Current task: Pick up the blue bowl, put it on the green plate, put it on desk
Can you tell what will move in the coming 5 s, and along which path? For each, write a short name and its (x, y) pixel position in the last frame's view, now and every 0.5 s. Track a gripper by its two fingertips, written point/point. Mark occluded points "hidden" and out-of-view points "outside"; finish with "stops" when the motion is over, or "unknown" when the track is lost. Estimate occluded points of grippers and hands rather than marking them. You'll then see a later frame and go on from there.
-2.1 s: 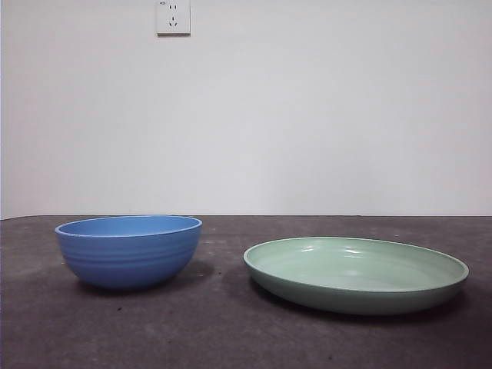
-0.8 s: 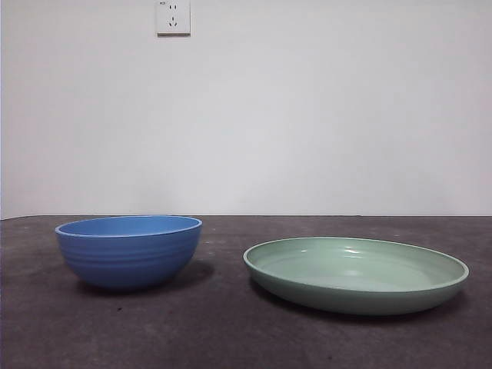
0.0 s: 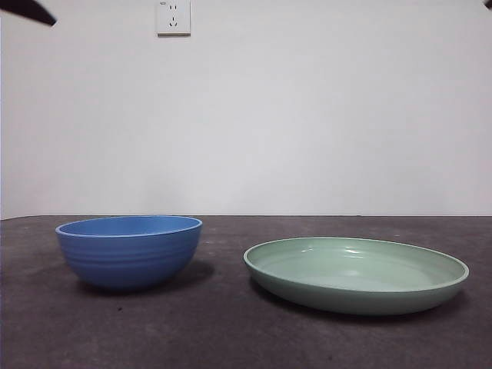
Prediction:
blue bowl: (128, 252) (128, 252) (128, 252) (128, 252) (128, 252) (129, 252) (161, 225) (289, 148) (341, 225) (354, 248) (351, 250)
left gripper: (55, 21)/(52, 25) (46, 37)/(41, 43) (87, 83)/(14, 137) (110, 179)/(34, 219) (114, 226)/(47, 256) (90, 248)/(47, 268) (111, 227)/(100, 228) (240, 161)/(234, 163) (285, 221)/(278, 223) (306, 224)/(283, 227) (342, 171)/(270, 190)

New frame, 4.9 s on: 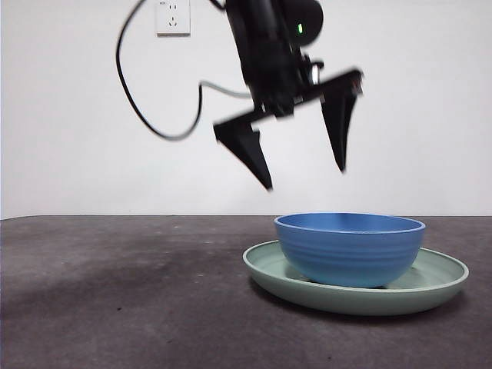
blue bowl: (351, 250) (351, 250) (351, 250) (351, 250) (351, 250) (351, 250) (349, 249) (346, 245) (290, 220) (224, 220) (227, 249)
green plate: (356, 275) (356, 275) (356, 275) (356, 275) (356, 275) (356, 275) (355, 275) (354, 272) (296, 248) (225, 249) (228, 277)
right gripper: outside outside outside outside (466, 123)/(490, 144) (441, 222)/(489, 240) (423, 255)/(474, 269) (425, 259)/(446, 263) (371, 233)/(382, 233) (308, 232)/(319, 232) (312, 231)/(338, 238)

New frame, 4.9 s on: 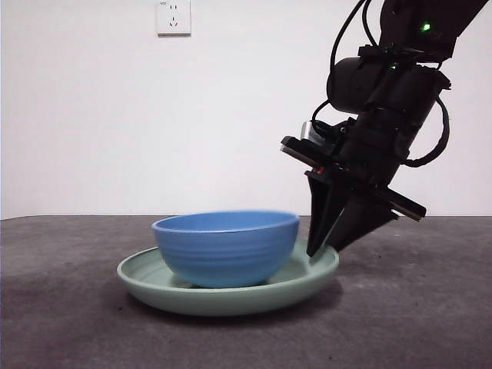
right gripper: (310, 256)/(323, 258) (317, 171)/(375, 191) outside outside outside outside outside outside outside outside outside

